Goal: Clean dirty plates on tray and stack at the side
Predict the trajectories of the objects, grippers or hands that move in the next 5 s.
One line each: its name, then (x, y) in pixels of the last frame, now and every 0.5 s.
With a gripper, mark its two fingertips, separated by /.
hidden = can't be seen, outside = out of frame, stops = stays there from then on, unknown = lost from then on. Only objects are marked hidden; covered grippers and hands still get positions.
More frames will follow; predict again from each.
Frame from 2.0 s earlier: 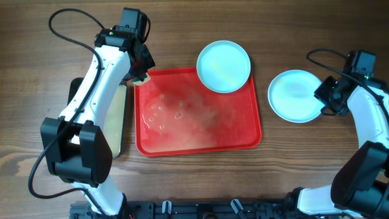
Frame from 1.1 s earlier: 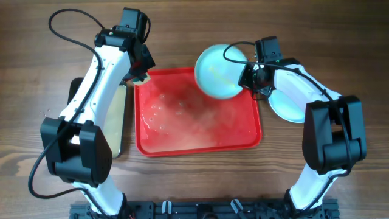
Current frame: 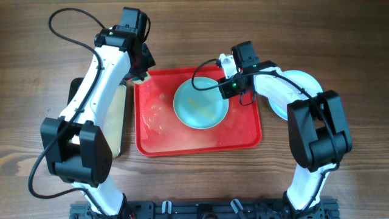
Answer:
light blue plate: (201, 103) (194, 92) (193, 96) (193, 93) stops
green and yellow sponge: (141, 77) (142, 76) (165, 83) (182, 95) (190, 104) (187, 88) (183, 92) (180, 96) (187, 91) (188, 88) (174, 83)
robot's left gripper: (138, 68)/(138, 68) (140, 69)/(140, 69) (165, 76)/(165, 76) (185, 88)/(185, 88) (185, 103)/(185, 103) (197, 92)/(197, 92) (179, 80)/(179, 80) (200, 105)/(200, 105) (180, 79)/(180, 79) (198, 78)/(198, 78) (199, 108)/(199, 108)
robot's right gripper: (221, 90)/(222, 90) (211, 91)/(220, 92) (217, 92)/(217, 92) stops

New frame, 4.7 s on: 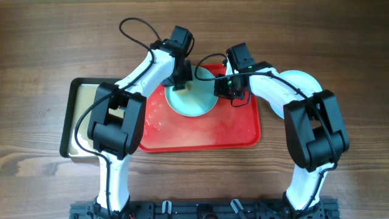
light blue plate: (191, 91) (192, 93) (192, 95) (199, 91) (210, 83) (221, 75) (229, 76) (244, 83) (272, 90) (297, 96) (297, 96)
green and yellow sponge: (181, 86) (169, 81) (156, 75) (151, 72) (151, 72) (151, 71) (151, 71) (150, 73) (148, 77) (135, 85) (106, 114)
robot's left gripper: (179, 81)/(179, 81) (207, 92)/(207, 92) (170, 88)/(170, 88) (149, 64)/(149, 64) (150, 63)/(150, 63) (150, 63)/(151, 63) (150, 63)/(151, 63) (154, 60)/(154, 60) (163, 60)/(164, 60) (133, 80)/(134, 80) (101, 108)/(105, 106)
robot's right gripper: (217, 93)/(217, 93) (217, 94)/(217, 94) (216, 94)/(217, 94) (247, 80)/(248, 80) (251, 78)/(251, 78) (250, 76)/(250, 76) (225, 93)/(225, 93) (304, 85)/(304, 85) (317, 104)/(321, 107) (295, 76)/(313, 85) (249, 78)/(269, 81)

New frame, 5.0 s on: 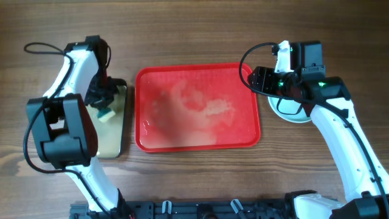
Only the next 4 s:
robot's left gripper: (101, 108)/(105, 106) (76, 75)/(105, 58) (76, 74)/(106, 56) (77, 75)/(106, 56) (77, 75)/(106, 56) (76, 74)/(106, 56) (77, 93)/(106, 80) (92, 120)/(118, 111) (92, 120)/(118, 111)
robot's right gripper: (249, 78)/(269, 81) (253, 77)/(276, 78) (289, 62)/(329, 64) (275, 106)/(310, 99) (264, 117)/(296, 109) stops

